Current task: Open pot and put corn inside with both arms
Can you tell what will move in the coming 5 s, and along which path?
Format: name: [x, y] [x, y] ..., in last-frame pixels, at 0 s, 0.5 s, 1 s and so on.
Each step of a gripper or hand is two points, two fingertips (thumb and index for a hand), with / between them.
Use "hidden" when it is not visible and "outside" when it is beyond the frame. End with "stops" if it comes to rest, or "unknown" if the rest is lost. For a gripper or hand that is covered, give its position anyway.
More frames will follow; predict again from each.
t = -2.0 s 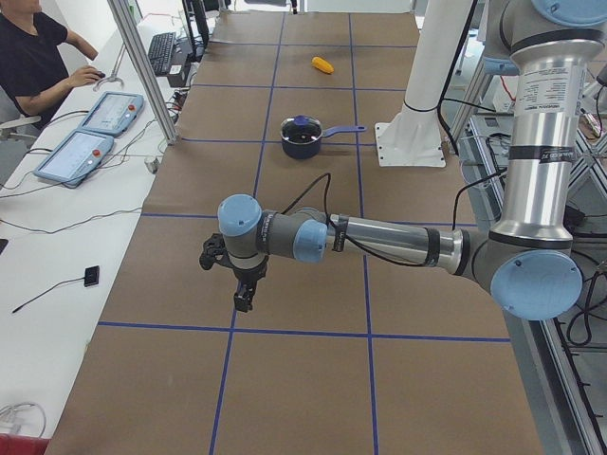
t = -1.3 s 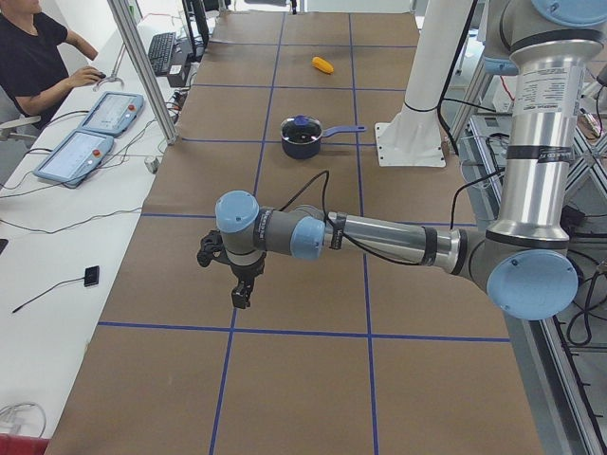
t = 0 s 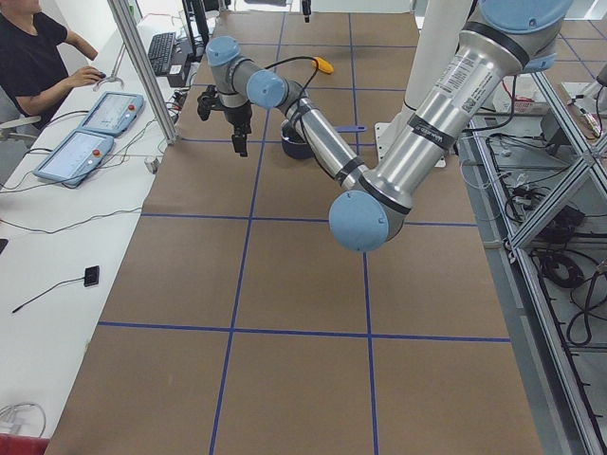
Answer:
human hand on the left: [93, 60]/[99, 58] [93, 60]/[99, 58] [93, 60]/[99, 58] [93, 60]/[99, 58] [93, 60]/[99, 58] [93, 60]/[98, 58] [92, 61]/[98, 60] [92, 62]/[97, 61] [88, 65]/[94, 65] [73, 78]/[78, 81] [57, 90]/[62, 98]
human hand on the right: [97, 71]/[104, 75] [97, 71]/[104, 75] [97, 71]/[104, 75] [97, 71]/[104, 75] [97, 71]/[104, 75] [97, 71]/[104, 75] [96, 70]/[103, 74] [95, 69]/[102, 74] [93, 69]/[100, 73] [89, 72]/[97, 74] [85, 76]/[93, 75]
robot's left gripper: [245, 155]/[249, 134] [265, 132]/[267, 114] [280, 122]/[282, 106] [291, 119]/[294, 104] [297, 117]/[299, 102] stops
robot's right gripper: [309, 23]/[311, 16] [310, 26]/[315, 19] [313, 43]/[319, 34] [318, 56]/[324, 48] [318, 63]/[324, 55] [316, 67]/[322, 58] [318, 69]/[323, 60] [319, 69]/[324, 61] [320, 69]/[322, 64] stops

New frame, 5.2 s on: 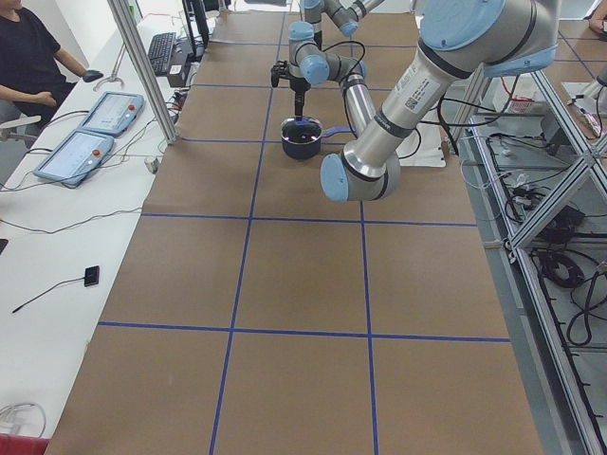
glass lid with blue knob: [302, 128] [302, 128] [302, 128] [302, 128] [302, 128] [302, 128] [302, 126] [302, 122] [291, 133] [275, 149] [266, 168]
human hand on the left: [51, 95]/[56, 103] [77, 73]/[83, 78] [102, 50]/[109, 53] [117, 40]/[125, 42] [121, 44]/[127, 46] stops
human hand on the right: [83, 77]/[92, 76] [94, 65]/[104, 65] [105, 53]/[115, 55] [113, 48]/[123, 51] [119, 51]/[127, 55] stops
robot's left gripper: [299, 120]/[301, 105] [297, 123]/[299, 107] [300, 124]/[302, 109] [298, 128]/[301, 112] [299, 129]/[302, 114] [302, 129]/[305, 115] [303, 130]/[305, 120] [304, 125]/[306, 114] [294, 128]/[298, 116] [274, 146]/[280, 133] [260, 171]/[268, 158]
robot's right gripper: [316, 71]/[319, 67] [315, 73]/[317, 69] [312, 74]/[314, 70] [308, 76]/[310, 72] [305, 76]/[308, 72] [306, 76]/[308, 73] [306, 77]/[308, 73] [304, 78]/[306, 75] [299, 87]/[300, 83] [296, 93]/[297, 89] [299, 104]/[299, 100]

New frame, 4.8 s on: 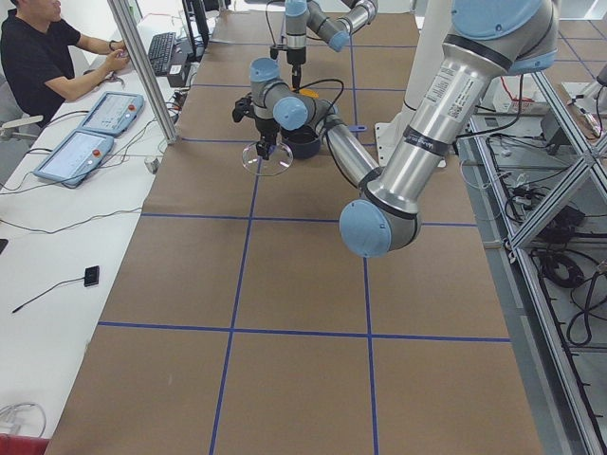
glass lid with blue knob: [267, 157] [264, 180] [260, 202] [257, 221] [259, 227] [260, 233] [266, 235] [272, 234] stops
yellow corn cob: [303, 93] [305, 101] [307, 108] [308, 116] [305, 125] [302, 133] stops
robot's left gripper: [266, 159]/[273, 146] [256, 185]/[265, 172] [255, 213]/[265, 199] [255, 224]/[265, 210] [261, 236]/[270, 221] [259, 237]/[267, 222] [263, 239]/[271, 224] [270, 237]/[277, 222] stops
robot's right gripper: [297, 98]/[298, 94] [300, 110]/[300, 105] [302, 117]/[301, 112] [306, 121]/[304, 116] [306, 121]/[304, 112] [306, 120]/[303, 110] stops

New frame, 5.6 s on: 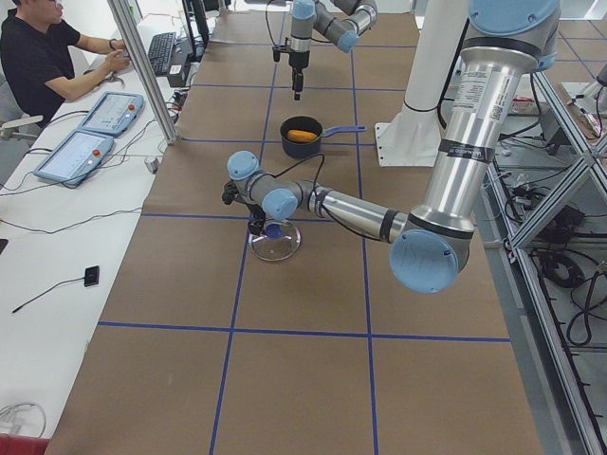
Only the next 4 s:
robot's left gripper: [263, 233]/[274, 211] [242, 232]/[255, 209] [225, 259]/[241, 235] [214, 299]/[232, 272] [218, 317]/[236, 288] [220, 318]/[236, 289] [225, 323]/[240, 293] [233, 329]/[247, 298] [235, 331]/[249, 300]
robot's right gripper: [297, 102]/[295, 92] [288, 92]/[286, 82] [272, 76]/[271, 65] [267, 52]/[268, 42] [280, 36]/[280, 27] [293, 21]/[293, 12] [299, 14]/[300, 5] stops

